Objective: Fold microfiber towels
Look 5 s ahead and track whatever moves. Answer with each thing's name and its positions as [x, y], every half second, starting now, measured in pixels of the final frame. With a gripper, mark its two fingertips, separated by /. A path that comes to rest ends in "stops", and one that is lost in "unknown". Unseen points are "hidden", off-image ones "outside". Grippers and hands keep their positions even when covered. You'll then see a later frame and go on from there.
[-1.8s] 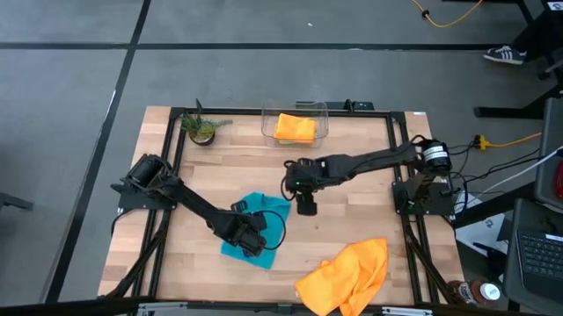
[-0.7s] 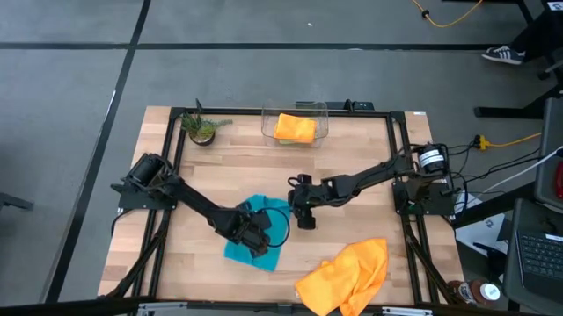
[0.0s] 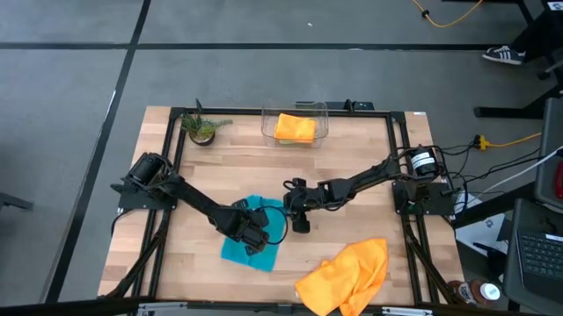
teal microfiber towel: [255, 233] [255, 233] [256, 232] [271, 215] [278, 201] [284, 194] [284, 217] [281, 201] [276, 176] [282, 203] [282, 193]
robot's left gripper: [254, 223]/[257, 232] [254, 223]/[257, 232] [259, 225]/[259, 227] [244, 199]/[244, 199] [253, 164]/[253, 164] [258, 215]/[258, 215] [258, 238]/[258, 238] [250, 185]/[250, 185] [245, 173]/[245, 173] [257, 217]/[257, 217] [247, 152]/[247, 152]
robot's right gripper: [284, 215]/[284, 202] [282, 208]/[283, 198] [283, 204]/[283, 203] [295, 185]/[295, 185] [327, 149]/[327, 149] [322, 207]/[322, 207] [317, 229]/[317, 229] [306, 175]/[306, 175] [306, 162]/[306, 162] [315, 204]/[315, 204] [316, 145]/[316, 145]

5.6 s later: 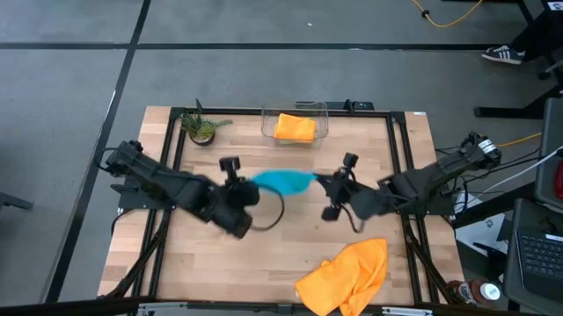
teal microfiber towel: [282, 182] [290, 209] [290, 212] [289, 209] [288, 206] [289, 212] [289, 213] [289, 213] [288, 214] [282, 226] [279, 222]
robot's left gripper: [255, 182]/[255, 182] [249, 201]/[249, 201] [247, 180]/[247, 180] [256, 195]/[256, 195] [265, 223]/[265, 223] [268, 234]/[269, 241] [269, 229]/[271, 240] [266, 226]/[270, 236] [264, 231]/[267, 241] stops
robot's right gripper: [312, 174]/[312, 174] [316, 178]/[316, 178] [317, 160]/[317, 160] [319, 175]/[319, 175] [323, 197]/[323, 197] [327, 212]/[328, 204] [324, 226]/[326, 216] [293, 217]/[298, 210] [276, 210]/[283, 203] [270, 235]/[271, 225] [267, 234]/[264, 225]

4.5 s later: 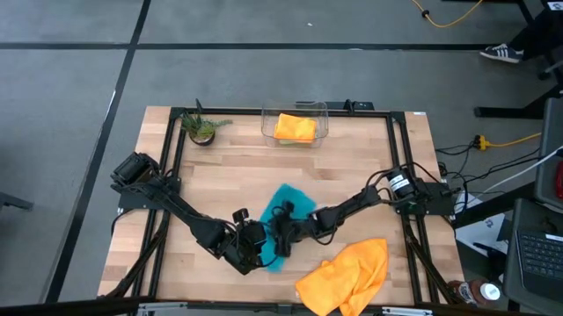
robot's left gripper: [263, 231]/[266, 241] [263, 231]/[266, 241] [260, 238]/[263, 248] [263, 254]/[263, 266] [266, 260]/[265, 272] [264, 262]/[262, 275] [262, 257]/[260, 272] [260, 254]/[259, 268] [259, 253]/[258, 265] [262, 259]/[262, 262] [263, 264]/[263, 264]
robot's right gripper: [270, 235]/[271, 225] [267, 234]/[264, 225] [277, 242]/[274, 232] [288, 274]/[285, 263] [289, 278]/[286, 267] [290, 280]/[285, 262] [290, 273]/[286, 257] [290, 271]/[287, 255] [292, 269]/[289, 254] [291, 262]/[291, 259] [292, 259]/[292, 259]

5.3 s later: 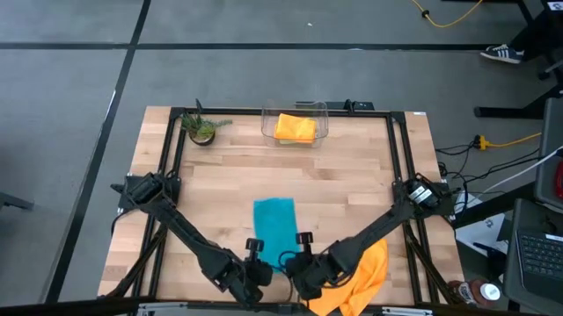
teal microfiber towel: [276, 235] [279, 248] [282, 253] stops
robot's left gripper: [266, 270]/[266, 270] [265, 272]/[265, 272] [261, 256]/[261, 256] [261, 239]/[261, 245] [259, 234]/[260, 245] [263, 255]/[264, 267] [272, 272]/[271, 286] [276, 272]/[275, 288] [275, 269]/[275, 284] [272, 266]/[272, 273] [270, 269]/[270, 269]
robot's right gripper: [293, 264]/[293, 264] [295, 259]/[295, 258] [291, 243]/[291, 243] [292, 233]/[292, 229] [291, 231]/[292, 221] [315, 240]/[315, 231] [309, 268]/[307, 258] [305, 273]/[301, 257] [305, 272]/[301, 257] [303, 267]/[302, 262] [302, 262]/[302, 262]

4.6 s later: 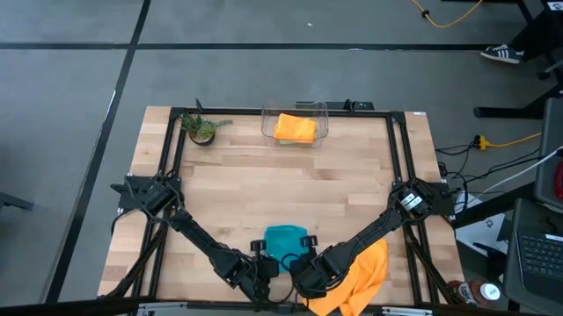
teal microfiber towel: [286, 249] [282, 251] [282, 265] [283, 273] [283, 271] [281, 262] [281, 280] [277, 265] [280, 279] [278, 278] [275, 273]
robot's left gripper: [272, 266]/[272, 271] [270, 272]/[270, 272] [274, 281]/[274, 281] [271, 289]/[271, 289] [274, 283]/[274, 283] [270, 277]/[270, 277] [272, 303]/[272, 303] [269, 281]/[269, 281] [272, 296]/[272, 296] [263, 275]/[263, 275] [262, 275]/[262, 275]
robot's right gripper: [302, 264]/[302, 262] [301, 265]/[301, 265] [300, 274]/[300, 273] [306, 286]/[306, 286] [298, 282]/[298, 281] [300, 274]/[300, 273] [304, 302]/[304, 302] [293, 267]/[293, 266] [304, 285]/[304, 285] [291, 270]/[291, 269] [289, 264]/[289, 260]

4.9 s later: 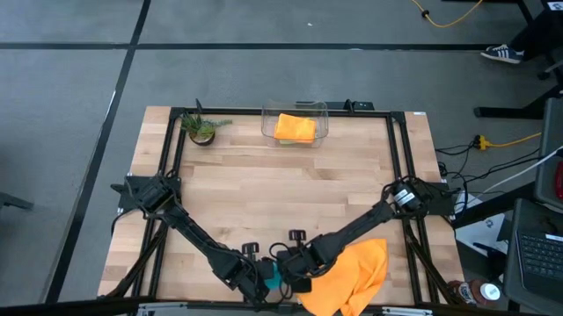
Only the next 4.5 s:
teal microfiber towel: [275, 273] [275, 274] [275, 275] [274, 276] [276, 275] [277, 275] [275, 263] [278, 246] [284, 216] [287, 165]
robot's left gripper: [262, 275]/[262, 275] [262, 271]/[263, 276] [257, 266]/[258, 271] [250, 259]/[250, 265] [251, 261]/[251, 266] [252, 260]/[252, 265] [253, 258]/[254, 263] [252, 256]/[252, 262] [248, 249]/[249, 254] [248, 247]/[248, 253]
robot's right gripper: [289, 263]/[289, 260] [290, 266]/[290, 256] [289, 266]/[289, 255] [285, 279]/[283, 268] [287, 293]/[281, 281] [287, 289]/[280, 273] [285, 268]/[281, 255] [280, 248]/[279, 247] [289, 219]/[289, 218] [289, 165]/[289, 163]

